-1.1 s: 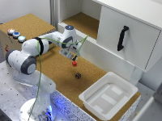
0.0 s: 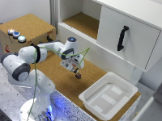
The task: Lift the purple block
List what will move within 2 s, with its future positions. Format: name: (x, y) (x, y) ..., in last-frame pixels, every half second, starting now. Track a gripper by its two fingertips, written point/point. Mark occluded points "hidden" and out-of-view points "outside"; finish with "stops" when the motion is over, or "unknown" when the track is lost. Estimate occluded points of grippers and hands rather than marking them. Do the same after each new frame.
gripper: (78, 68)/(71, 64) (81, 70)/(73, 67) (83, 72)/(75, 69) (82, 74)/(75, 70) (81, 74)/(74, 71)

